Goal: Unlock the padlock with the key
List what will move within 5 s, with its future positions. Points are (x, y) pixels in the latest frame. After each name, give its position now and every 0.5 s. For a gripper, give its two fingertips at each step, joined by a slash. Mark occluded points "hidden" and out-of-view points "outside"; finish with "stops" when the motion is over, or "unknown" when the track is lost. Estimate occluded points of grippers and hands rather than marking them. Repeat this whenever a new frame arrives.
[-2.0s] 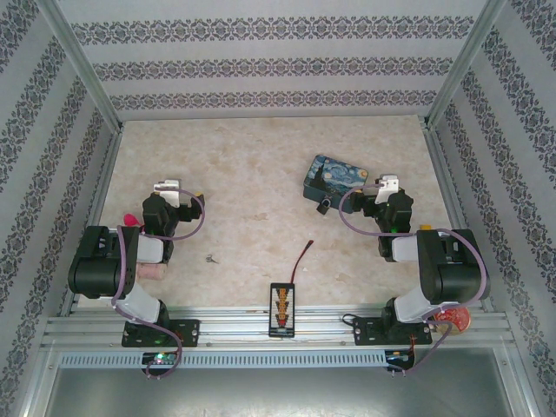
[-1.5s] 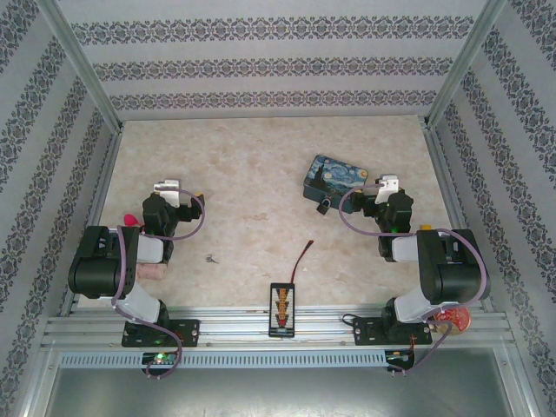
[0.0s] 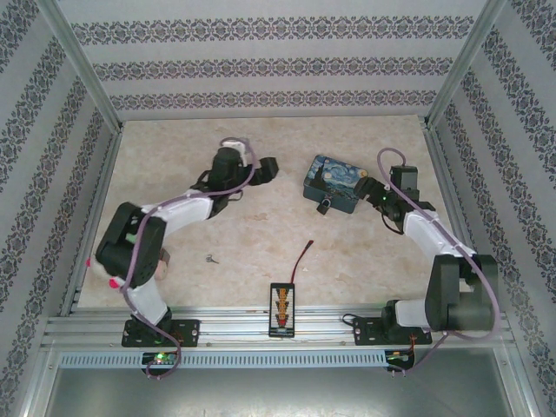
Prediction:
blue Starry Night tin box: (335, 183) (325, 183) (315, 182) (290, 187) (275, 189) (271, 185) stops
small black padlock: (324, 206) (319, 206) (315, 205) (293, 211) (280, 213) (277, 208) (277, 208) hidden hidden hidden (277, 208)
robot's left gripper: (249, 167)/(274, 163) (292, 167)/(311, 167) (300, 174)/(311, 174) (258, 192)/(269, 190) (246, 193)/(257, 190) (240, 186)/(257, 181) (183, 190)/(212, 177) (135, 204)/(161, 184) (138, 208)/(164, 188) stops
robot's right gripper: (361, 187)/(383, 201) (352, 184)/(367, 194) (343, 178)/(353, 185) (301, 179)/(311, 183) (287, 176)/(297, 180) (282, 172)/(300, 176) (281, 172)/(300, 169) (228, 238)/(238, 225) (214, 263)/(220, 249) (206, 263)/(210, 252) (206, 261)/(209, 253)

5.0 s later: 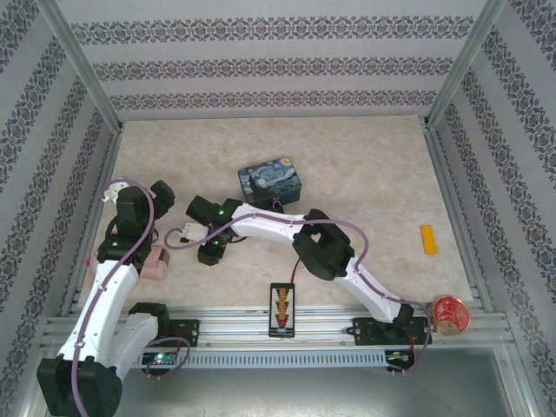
small silver keys on a ring: hidden hidden hidden (216, 257) (237, 239) (262, 213) (291, 181) stops
robot's left gripper: (134, 208)/(160, 188) (135, 209)/(160, 188) (135, 209)/(161, 188) (135, 209)/(161, 188) (138, 207)/(163, 187) (168, 198)/(190, 184) (255, 199)/(275, 196) (276, 185)/(289, 186) (286, 180)/(292, 180) (288, 179)/(291, 179) (291, 181)/(293, 181)
robot's right gripper: (206, 261)/(209, 253) (208, 258)/(210, 253) (209, 259)/(212, 252) (213, 254)/(213, 254) (236, 242)/(236, 242) (275, 197)/(275, 197) (294, 180)/(294, 180) (299, 175)/(299, 175) stops

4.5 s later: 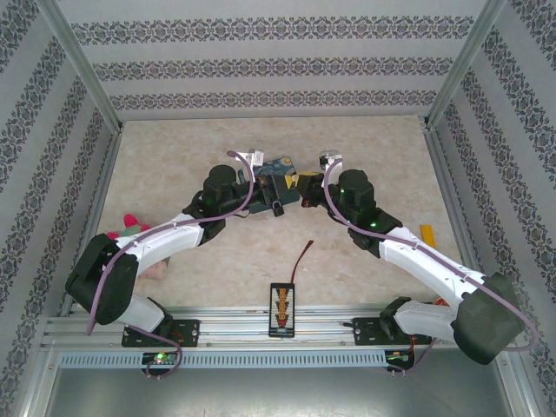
small silver keys on a ring: (295, 178) (294, 178) (291, 185) (285, 201) (293, 207) (294, 208) (292, 208) (291, 207) (290, 198) (290, 188) (288, 182)
robot's left gripper: (288, 179)/(291, 179) (291, 180)/(293, 181) (287, 181)/(288, 181) (283, 196)/(283, 196) (292, 210)/(292, 210) (291, 210)/(292, 210) (291, 210)/(291, 210) (289, 210)/(289, 210) (281, 189)/(288, 206) (269, 170)/(279, 174) (282, 170)/(288, 171)
robot's right gripper: (297, 176)/(298, 176) (297, 175)/(297, 175) (295, 176)/(303, 175) (313, 180)/(319, 178) (302, 205)/(303, 200) (296, 208)/(297, 204) (295, 209)/(295, 207) (292, 209)/(292, 209) (293, 204)/(293, 204) (295, 188)/(295, 188) (293, 182)/(294, 182)

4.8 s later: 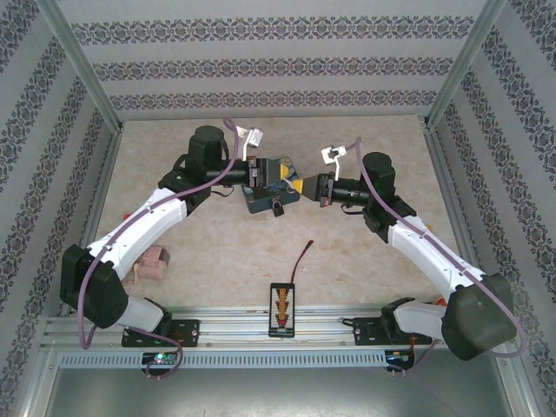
small silver keys on a ring: (288, 183) (288, 181) (288, 181) (288, 180) (288, 179) (290, 177) (291, 176) (296, 177) (301, 178) (316, 196) (328, 213)
robot's left gripper: (281, 170)/(287, 171) (283, 172)/(287, 173) (284, 175)/(287, 175) (285, 176)/(286, 176) (285, 176)/(285, 176) (285, 173)/(285, 173) (286, 171)/(286, 171) (286, 171)/(286, 171) (273, 164)/(284, 167) (268, 191)/(299, 193) (261, 213)/(287, 209)
robot's right gripper: (294, 184)/(294, 184) (293, 181)/(293, 181) (293, 180)/(293, 180) (291, 180)/(292, 180) (291, 181)/(294, 179) (291, 181)/(293, 179) (290, 180)/(291, 179) (290, 178)/(290, 178) (302, 180)/(302, 180) (321, 202)/(321, 202) (331, 217)/(331, 217)

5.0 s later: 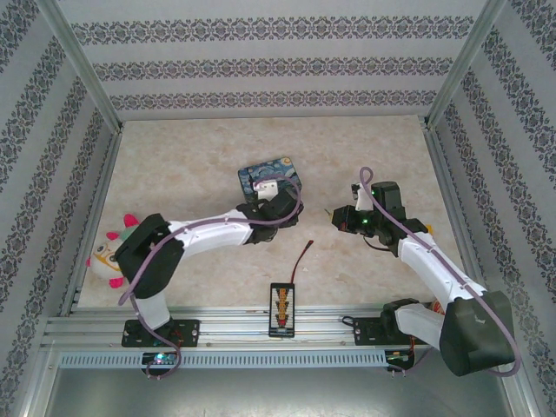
blue Starry Night tin box: (270, 185) (270, 185) (269, 182) (269, 179) (269, 175) (268, 171) (268, 169) (267, 167) (268, 168) (275, 174) (280, 180)
small silver keys on a ring: (328, 213) (334, 208) (334, 202) (334, 200) (331, 200) (329, 200) (329, 198) (329, 199) (327, 202) (323, 213) (318, 221)
robot's left gripper: (261, 213)/(287, 209) (263, 211)/(285, 207) (264, 207)/(283, 204) (266, 206)/(280, 204) (267, 201)/(281, 199) (271, 194)/(282, 193) (270, 192)/(284, 190) (268, 192)/(280, 189) (271, 191)/(279, 190) (279, 202)/(287, 199) (296, 207)/(302, 202)
robot's right gripper: (331, 217)/(331, 217) (337, 213)/(338, 213) (338, 207)/(338, 207) (336, 205)/(336, 205) (334, 205)/(334, 205) (332, 204)/(332, 204) (332, 204)/(332, 204) (332, 204)/(332, 204) (331, 205)/(331, 205) (329, 223)/(329, 223) (320, 227)/(321, 227)

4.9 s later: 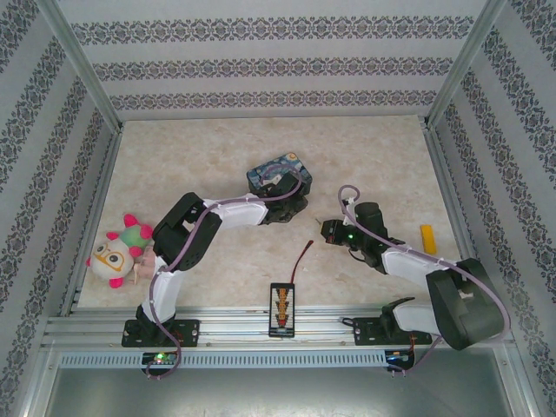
small silver keys on a ring: (319, 222) (314, 218) (310, 215) (309, 213) (308, 211) (308, 211) (310, 215) (309, 211) stops
robot's right gripper: (321, 227)/(321, 227) (316, 227)/(316, 227) (312, 219)/(312, 219) (310, 215)/(310, 215) (309, 214)/(309, 215) (309, 215)/(309, 215) (312, 219)/(312, 219) (311, 216)/(311, 216) stops

